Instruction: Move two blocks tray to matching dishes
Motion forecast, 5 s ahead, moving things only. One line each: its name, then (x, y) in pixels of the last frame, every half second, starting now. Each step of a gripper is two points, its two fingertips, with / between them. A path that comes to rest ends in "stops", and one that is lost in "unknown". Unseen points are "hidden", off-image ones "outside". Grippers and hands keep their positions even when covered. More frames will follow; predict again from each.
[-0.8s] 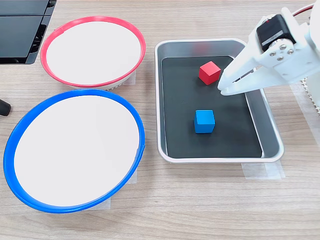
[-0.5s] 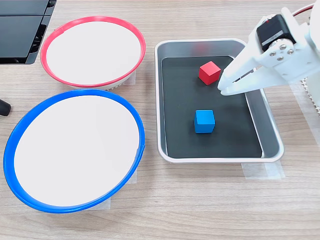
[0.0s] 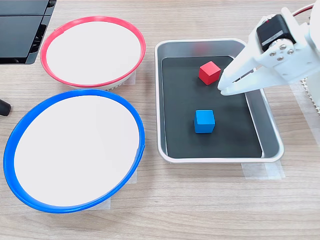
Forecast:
blue cube: (205, 121) (205, 121) (205, 121) (205, 121) (197, 115) (190, 108) (140, 126) (78, 154) stops
red cube: (210, 73) (210, 73) (210, 73) (210, 73) hidden hidden hidden (210, 73) (210, 73) (210, 73) (154, 55)
gripper: (225, 85)/(224, 85) (225, 85)/(224, 85) (228, 73)/(227, 72) (213, 89)/(198, 92) (220, 116)/(200, 125) (212, 113)/(205, 116) (105, 130)/(95, 132) (124, 114)/(113, 116) (216, 58)/(206, 62) (211, 71)/(200, 75) (159, 61)/(152, 61)

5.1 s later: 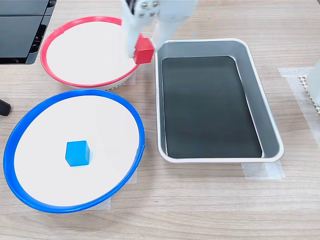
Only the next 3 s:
red cube: (143, 51) (106, 58) (82, 61) stops
gripper: (124, 59)/(116, 59) (106, 59)/(95, 59) (104, 40)/(99, 39) (173, 63)/(173, 63) (207, 76)/(207, 76) (214, 80)/(214, 79) (214, 80)/(214, 79)

